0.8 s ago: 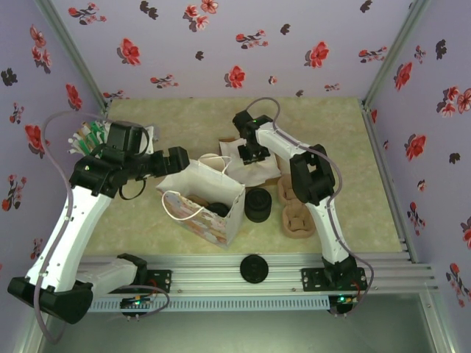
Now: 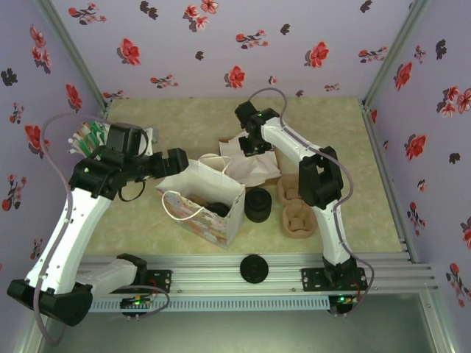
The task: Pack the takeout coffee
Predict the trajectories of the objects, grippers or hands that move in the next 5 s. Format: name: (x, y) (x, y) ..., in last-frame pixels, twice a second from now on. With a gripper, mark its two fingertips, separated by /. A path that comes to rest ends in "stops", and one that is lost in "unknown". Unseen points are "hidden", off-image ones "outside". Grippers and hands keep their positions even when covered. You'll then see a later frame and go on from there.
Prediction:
white paper napkin: (251, 157) (258, 149) (258, 124) (224, 134) (200, 153) (193, 170) (198, 173) (205, 172) (202, 185) (202, 193) (203, 195)
robot's left gripper: (159, 167)/(184, 160) (154, 165)/(180, 158) (148, 164)/(174, 157) (164, 158)/(175, 156) (169, 159)/(178, 157) (170, 168)/(179, 165) (171, 171)/(180, 168) (170, 172)/(179, 169) (168, 173)/(179, 170) (154, 172)/(166, 168) (150, 170)/(164, 166)
robot's right gripper: (251, 154)/(255, 153) (257, 144)/(257, 144) (263, 120)/(264, 120) (237, 129)/(237, 129) (211, 152)/(211, 151) (195, 168)/(195, 167) (211, 167)/(212, 166) (220, 163)/(220, 163) (209, 188)/(210, 188) (205, 198)/(205, 198) (202, 206)/(207, 199)

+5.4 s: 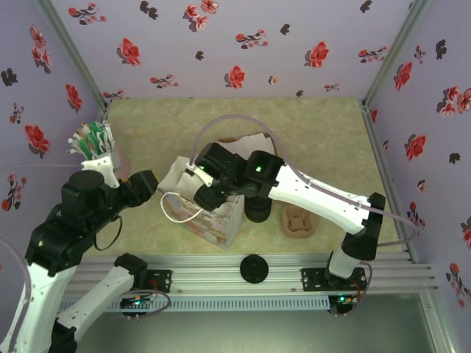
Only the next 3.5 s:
white paper napkin: (203, 195) (202, 193) (204, 190) (201, 190) (197, 192) (194, 193) stops
patterned paper bag: (202, 201) (202, 201) (205, 199) (200, 197) (195, 196) (192, 196) stops
robot's left gripper: (136, 179)/(154, 173) (135, 217)/(142, 213) (169, 208)/(174, 204) (172, 186)/(177, 182) (152, 192)/(165, 181) (125, 205)/(147, 188) (115, 199)/(142, 188) (118, 193)/(145, 186)
robot's right gripper: (201, 199)/(212, 186) (210, 174)/(230, 160) (300, 148)/(330, 153) (329, 169)/(357, 180) (337, 175)/(363, 188) (334, 173)/(358, 185) (330, 163)/(355, 173) (320, 164)/(345, 171)

